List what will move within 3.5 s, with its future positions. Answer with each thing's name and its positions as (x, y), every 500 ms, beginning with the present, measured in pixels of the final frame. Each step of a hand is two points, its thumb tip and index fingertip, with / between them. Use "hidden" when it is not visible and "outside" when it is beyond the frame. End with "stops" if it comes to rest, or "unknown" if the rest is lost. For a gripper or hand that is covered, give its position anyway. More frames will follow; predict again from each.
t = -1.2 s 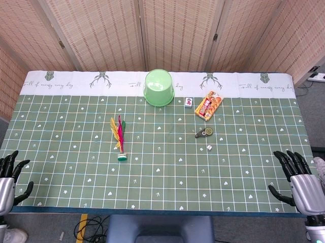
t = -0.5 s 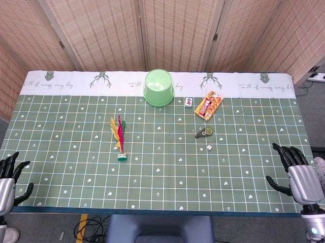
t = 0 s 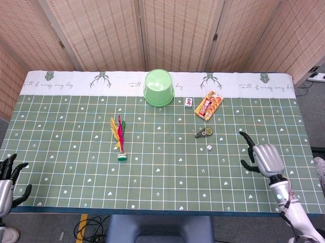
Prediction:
small white die: (209, 148) (209, 148) (209, 148) (209, 148) (210, 148) (208, 148) (185, 139) (149, 116)
right robot hand: (242, 161)/(240, 132) (220, 153)/(216, 136) (213, 152)/(211, 140) (210, 151)/(208, 143) (209, 151)/(208, 145) (207, 151)/(206, 145) (195, 143)/(192, 124) (204, 139)/(199, 111)

